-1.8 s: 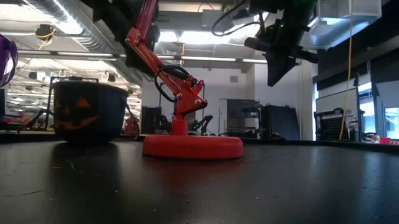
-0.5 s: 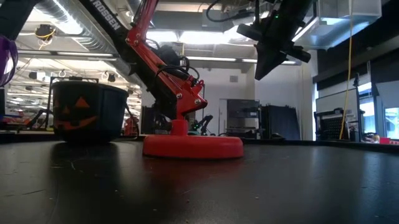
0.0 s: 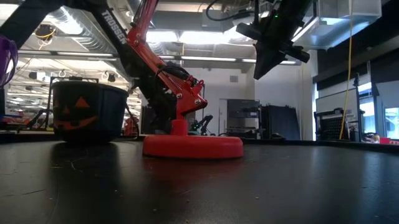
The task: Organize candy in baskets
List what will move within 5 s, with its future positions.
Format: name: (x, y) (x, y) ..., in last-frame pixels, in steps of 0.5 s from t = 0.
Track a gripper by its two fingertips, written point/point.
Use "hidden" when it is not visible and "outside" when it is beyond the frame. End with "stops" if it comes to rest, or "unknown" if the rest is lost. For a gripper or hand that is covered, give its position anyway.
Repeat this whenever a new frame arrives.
right gripper: (254, 78)/(257, 80) (254, 78)/(257, 80) (254, 78)/(257, 80) (250, 76)/(253, 77) (246, 73)/(249, 75) (242, 70)/(244, 72) outside outside outside (179, 1)/(182, 3) (172, 2)/(174, 4)

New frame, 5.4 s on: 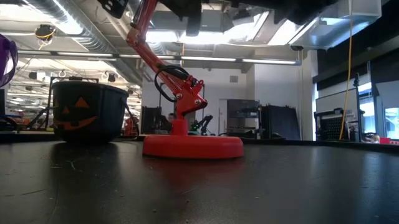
right gripper: (155, 0)/(157, 1) (142, 0)/(144, 2) (146, 0)/(148, 1) outside outside outside outside outside outside outside outside

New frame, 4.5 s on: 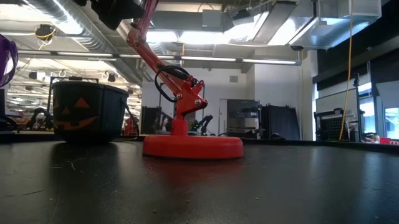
left gripper: (144, 14)/(143, 11) (143, 13)/(142, 10) (148, 18)/(147, 15) (151, 22)/(150, 20) (152, 23)/(151, 21) (152, 23)/(150, 21) (149, 26)/(148, 24) (143, 26)/(142, 24) (132, 22)/(131, 19) (121, 17)/(120, 15) (117, 19)/(115, 16)
right gripper: outside outside outside outside outside outside (246, 5)/(252, 19) (237, 21)/(247, 34) (225, 40)/(235, 50) (214, 59)/(224, 66) (208, 91)/(219, 96)

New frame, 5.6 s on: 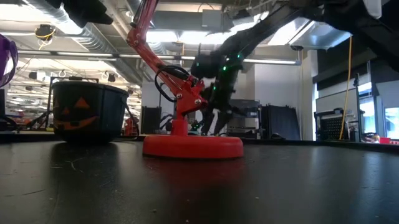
red desk lamp: (181, 101) (181, 101) (181, 101) (188, 100) (190, 99) (185, 99) (178, 100) (173, 101) stops
yellow candy packet: hidden hidden (221, 106) (216, 61) (212, 38) (208, 48) (174, 42) (145, 38) (135, 47) (131, 52) (103, 16)
left gripper: (113, 23)/(112, 21) (104, 48)/(103, 45) (99, 64)/(100, 62) (89, 52)/(112, 38) (86, 46)/(122, 25) (93, 50)/(132, 30) (98, 47)/(135, 27) (101, 52)/(140, 34) (104, 71)/(149, 59) (106, 70)/(145, 45) (90, 9)/(100, 4)
right gripper: (203, 134)/(214, 135) (218, 141)/(222, 142) (224, 104)/(227, 105) (220, 59)/(224, 62) (216, 37)/(221, 40) (214, 48)/(219, 51) (184, 45)/(189, 48) (157, 42)/(163, 45) (147, 44)/(153, 47) (143, 43)/(149, 47) (155, 17)/(171, 34)

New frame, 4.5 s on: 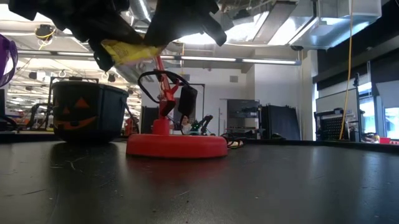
yellow candy packet: (131, 52) (103, 16) hidden hidden hidden hidden hidden hidden hidden hidden hidden
left gripper: (106, 70)/(145, 45) (90, 9)/(100, 4) outside outside outside outside outside outside outside outside outside
right gripper: (143, 43)/(149, 47) (155, 17)/(171, 34) (179, 14)/(194, 25) (184, 17)/(198, 27) (201, 31)/(215, 36) (212, 39)/(225, 42) (210, 55)/(223, 57) (202, 67)/(214, 69) (184, 63)/(196, 68) (177, 67)/(189, 73) (175, 71)/(186, 79)

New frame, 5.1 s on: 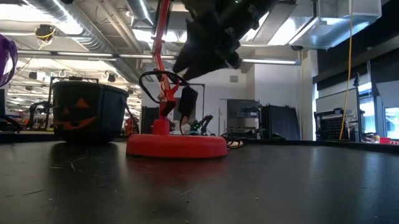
yellow candy packet: (232, 144) (232, 144) (232, 144) (232, 144) (233, 143) (223, 91) (189, 42) (156, 5) (148, 8) (145, 9) hidden
left gripper: outside outside outside outside outside outside outside (115, 18)/(142, 2) (124, 24)/(150, 7) (125, 24)/(150, 7) outside
right gripper: (175, 72)/(185, 80) (197, 94)/(207, 99) (219, 115)/(229, 119) (228, 132)/(237, 134) (229, 141)/(235, 143) (222, 90)/(226, 92) (191, 40)/(195, 42) (161, 2)/(166, 5) (157, 5)/(162, 8) (158, 7)/(162, 13) (171, 0)/(167, 16)

